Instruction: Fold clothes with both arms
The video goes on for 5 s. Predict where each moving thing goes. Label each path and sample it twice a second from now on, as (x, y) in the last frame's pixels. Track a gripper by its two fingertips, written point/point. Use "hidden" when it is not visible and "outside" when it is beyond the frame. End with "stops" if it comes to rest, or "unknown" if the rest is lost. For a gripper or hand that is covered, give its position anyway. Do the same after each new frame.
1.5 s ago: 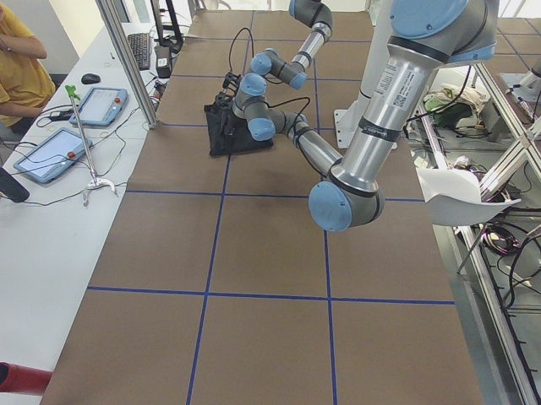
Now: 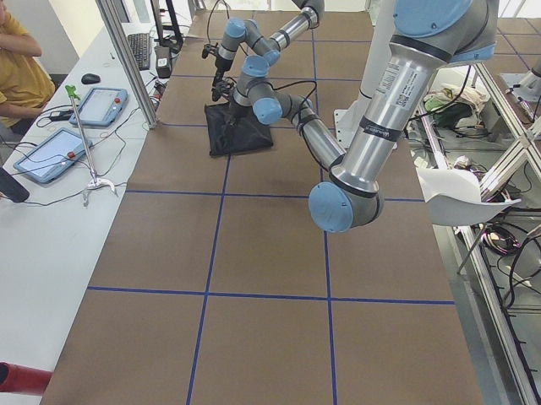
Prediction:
left gripper: (230, 127)/(232, 123) (224, 159)/(226, 154) (225, 201)/(226, 196) (240, 266)/(241, 259) (258, 298)/(259, 291) (266, 303)/(267, 297) (263, 302)/(265, 296) stops
right gripper: (216, 87)/(216, 83) (235, 53)/(236, 49) (254, 26)/(254, 23) (270, 15)/(271, 12) (278, 10)/(278, 7) (281, 9)/(281, 6) stops

